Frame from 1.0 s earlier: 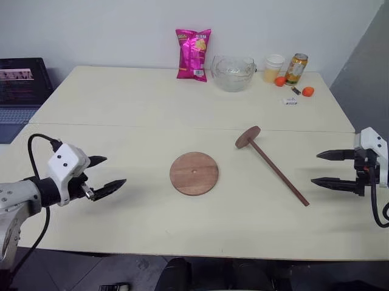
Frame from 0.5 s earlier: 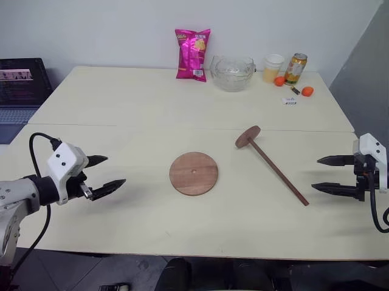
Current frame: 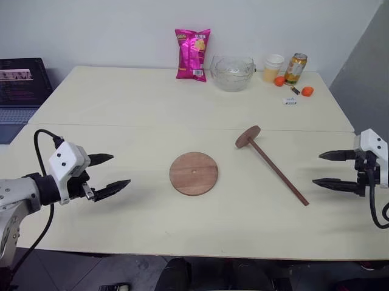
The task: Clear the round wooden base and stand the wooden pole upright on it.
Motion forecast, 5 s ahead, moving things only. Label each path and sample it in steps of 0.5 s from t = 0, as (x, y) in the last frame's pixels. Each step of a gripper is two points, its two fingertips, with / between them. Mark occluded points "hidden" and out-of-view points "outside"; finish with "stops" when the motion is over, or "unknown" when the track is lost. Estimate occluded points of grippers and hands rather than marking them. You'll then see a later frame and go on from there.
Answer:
wooden pole with round cap: (269, 161) (269, 161) (269, 161) (269, 161) (269, 161) (269, 161) (264, 151) (213, 91) (196, 106) (178, 121) (178, 126)
left gripper: (114, 156)/(131, 180) (131, 153)/(145, 180) (171, 155)/(179, 185) (184, 158)/(191, 190) (187, 160)/(194, 191) (186, 162)/(193, 193) (183, 161)/(191, 191) (140, 156)/(154, 181) (140, 164)/(154, 189) (141, 172)/(154, 197) (142, 171)/(154, 197)
right gripper: (318, 156)/(312, 181) (318, 149)/(312, 174) (291, 152)/(285, 176) (270, 152)/(256, 167) (271, 154)/(257, 165) (267, 156)/(261, 162) (261, 149)/(255, 155) (205, 105)/(202, 110) (188, 116)/(185, 122) (170, 128)/(167, 134) (170, 132)/(167, 138)

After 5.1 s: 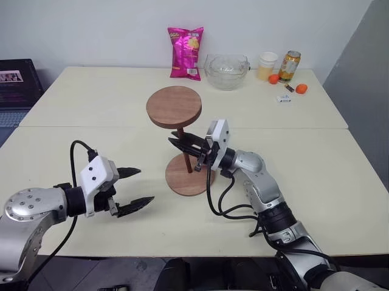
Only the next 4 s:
wooden pole with round cap: (179, 126) (181, 127) (182, 132) (185, 133) (187, 132) (189, 131) (188, 129) (188, 128) (187, 126)
left gripper: (142, 170)/(154, 196) (143, 170)/(156, 196) (144, 169)/(157, 195) (144, 169)/(156, 196) (145, 170)/(157, 196) (144, 171)/(156, 196) (142, 169)/(154, 194) (138, 165)/(151, 191) (135, 162)/(148, 187)
right gripper: (171, 133)/(168, 138) (173, 133)/(170, 139) (174, 138)/(171, 143) (177, 139)/(174, 144) (179, 138)/(176, 143) (181, 139)/(178, 145) (194, 141)/(191, 151) (216, 143)/(213, 160) (238, 145)/(235, 170)

